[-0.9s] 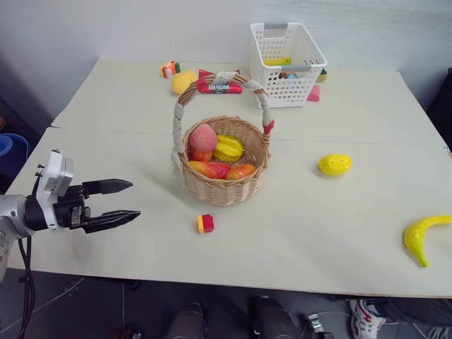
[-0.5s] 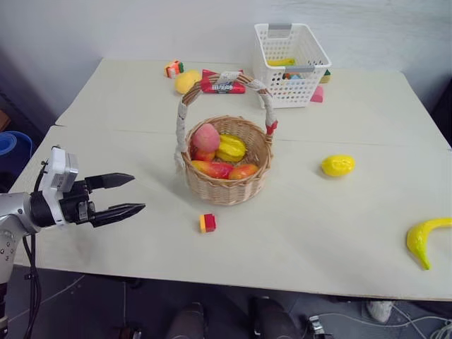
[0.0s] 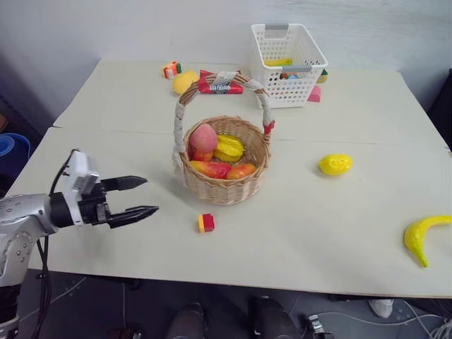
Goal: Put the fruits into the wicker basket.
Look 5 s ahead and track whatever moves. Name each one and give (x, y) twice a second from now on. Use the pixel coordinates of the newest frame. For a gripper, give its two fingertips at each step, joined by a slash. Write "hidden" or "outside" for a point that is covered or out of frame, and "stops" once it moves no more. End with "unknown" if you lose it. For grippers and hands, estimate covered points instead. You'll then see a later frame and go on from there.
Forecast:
red and yellow toy block: (206, 223) (200, 223) (202, 222) (185, 217) (141, 210) (106, 204) (103, 206) (100, 208) (98, 208) (103, 205) (109, 203)
yellow lemon: (335, 165) (325, 160) (328, 161) (330, 161) (332, 161) (333, 162) (324, 160) (315, 159) (292, 158) (222, 157) (212, 160)
yellow banana: (422, 233) (410, 222) (414, 225) (416, 227) (418, 229) (420, 230) (416, 228) (413, 226) (410, 224) (419, 226) (423, 228)
wicker basket: (224, 150) (215, 149) (219, 149) (221, 148) (223, 147) (224, 147) (219, 147) (215, 147) (212, 147) (218, 145) (225, 144)
left gripper: (148, 180)/(159, 208) (189, 204)/(199, 235) (206, 211)/(211, 233) (187, 202)/(194, 216) (124, 171)/(143, 184) (95, 138)/(118, 161) (132, 147)/(149, 176) (170, 157)/(181, 191) (188, 162)/(195, 198) (174, 151)/(185, 186) (208, 155)/(216, 192)
right gripper: outside (411, 228)/(392, 256) (328, 223)/(319, 268) (295, 206)/(288, 255) (310, 175)/(295, 213) (337, 143)/(314, 172) (328, 145)/(310, 170) (318, 147)/(307, 168) (296, 148)/(288, 168) (233, 136)/(219, 159) (316, 133)/(293, 153)

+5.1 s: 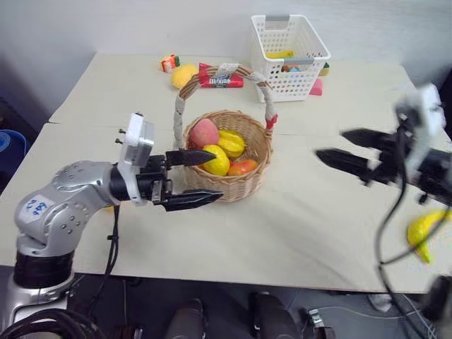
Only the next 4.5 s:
yellow lemon: (213, 160) (213, 160) (213, 160) (213, 160) (212, 160) (209, 160) (209, 160) (221, 150) (262, 124) (323, 118)
yellow banana: (424, 229) (423, 228) (422, 227) (342, 190) (261, 152) (225, 130) (224, 138) (240, 131) (289, 111) (357, 115)
wicker basket: (226, 144) (225, 144) (225, 144) (224, 144) (224, 144) (220, 144) (220, 144) (236, 135) (289, 113) (355, 115)
left gripper: (216, 156)/(224, 194) (235, 166)/(237, 207) (243, 173)/(244, 217) (229, 157)/(233, 199) (214, 142)/(222, 180) (206, 133)/(217, 169) (204, 129)/(216, 166) (206, 122)/(218, 160) (207, 121)/(220, 158) (213, 120)/(225, 155)
right gripper: (340, 133)/(314, 153) (393, 184)/(372, 192) (409, 219)/(400, 221) (336, 191)/(328, 198) (263, 162)/(256, 174) (230, 130)/(218, 141) (249, 122)/(234, 134) (287, 113)/(271, 124) (333, 102)/(325, 112) (398, 112)/(393, 123)

